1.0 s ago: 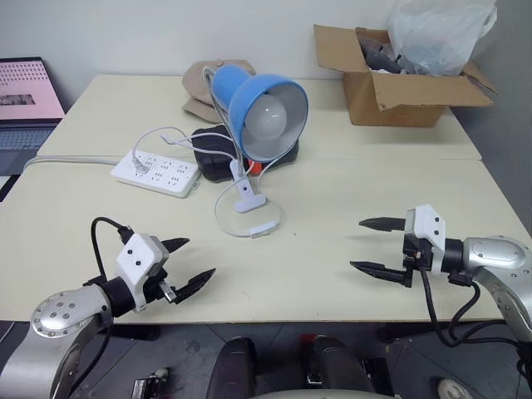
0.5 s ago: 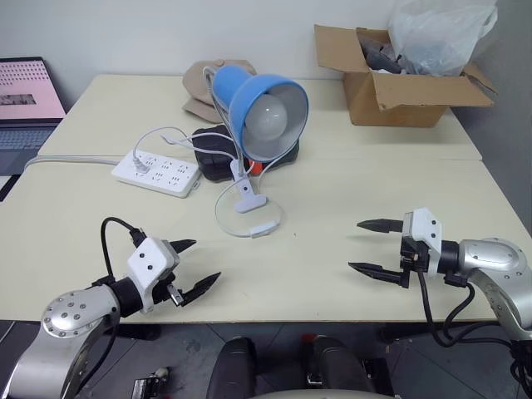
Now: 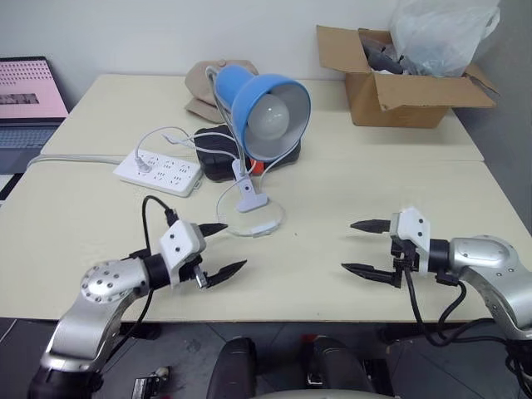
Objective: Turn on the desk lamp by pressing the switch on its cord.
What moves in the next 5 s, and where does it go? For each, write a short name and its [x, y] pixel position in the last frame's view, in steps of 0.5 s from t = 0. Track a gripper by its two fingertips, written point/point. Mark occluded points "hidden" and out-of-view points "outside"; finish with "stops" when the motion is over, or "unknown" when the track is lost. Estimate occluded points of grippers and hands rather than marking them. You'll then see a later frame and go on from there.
white inline cord switch: [263, 229] [263, 229] [263, 229] [264, 227] [284, 229] [296, 231] [294, 232] stops
left gripper: [229, 225]/[248, 260] [246, 218]/[260, 249] [255, 220]/[266, 244] [258, 228]/[262, 235] [277, 229]/[281, 237] [289, 230]/[293, 240] stops
right gripper: [349, 225]/[341, 264] [346, 230]/[335, 268] [347, 234]/[335, 271] [348, 234]/[336, 272] [314, 219]/[308, 260] [290, 213]/[289, 252] [291, 220]/[292, 249] [291, 230]/[292, 242] [294, 230]/[295, 244] stops

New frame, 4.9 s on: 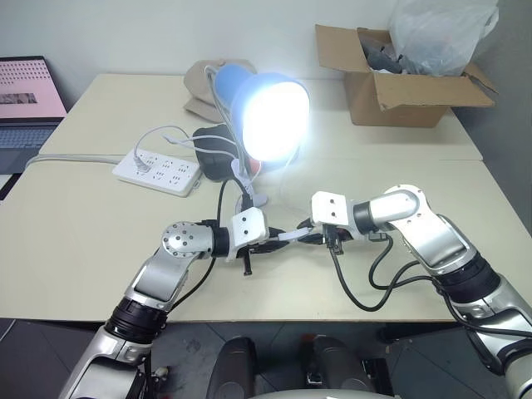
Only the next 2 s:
white inline cord switch: [293, 234] [294, 235] [296, 229] [304, 214] [303, 218]
left gripper: [287, 233]/[290, 242] [287, 234]/[290, 243] [289, 229]/[293, 237] [297, 212]/[301, 223] [293, 209]/[300, 234]
right gripper: [296, 228]/[297, 240] [296, 229]/[298, 241] [313, 205]/[314, 248] [362, 212]/[345, 250] [372, 219]/[351, 254]

